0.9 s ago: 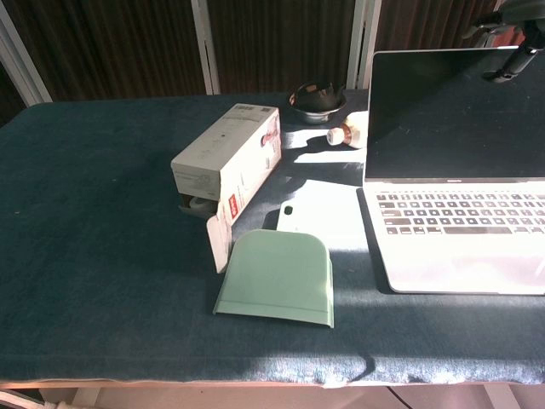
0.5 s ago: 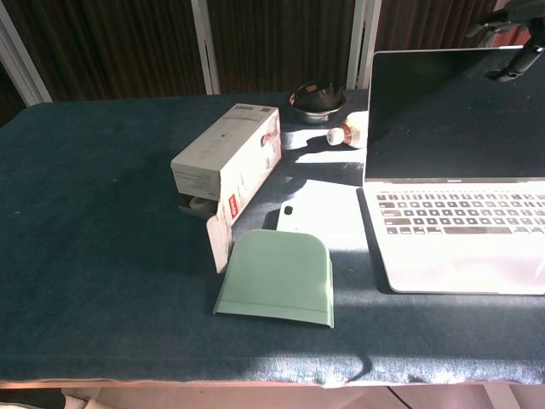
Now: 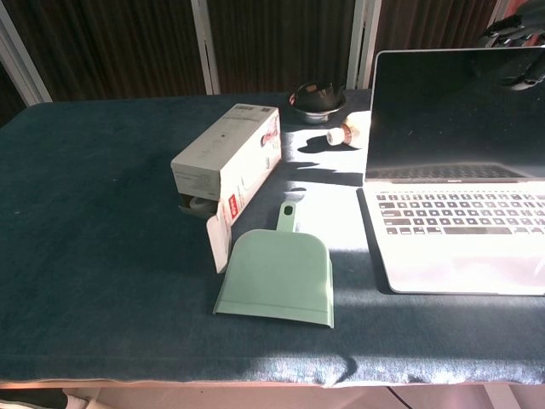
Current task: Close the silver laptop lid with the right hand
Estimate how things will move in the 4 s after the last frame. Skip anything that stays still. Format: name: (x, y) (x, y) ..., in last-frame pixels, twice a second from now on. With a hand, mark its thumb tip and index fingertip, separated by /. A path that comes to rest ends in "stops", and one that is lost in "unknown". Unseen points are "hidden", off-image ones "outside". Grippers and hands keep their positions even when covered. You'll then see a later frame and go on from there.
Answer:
silver laptop: (483, 174) (491, 181) (489, 204) (478, 225) (473, 259) (475, 264) stops
black five-fingered robot hand: (502, 83)/(479, 41) (530, 98)/(496, 61) (530, 124)/(491, 89) (507, 154)/(469, 132) (522, 221)/(475, 215) (517, 257)/(483, 268) (520, 280)/(487, 294) (525, 266)/(494, 276) outside

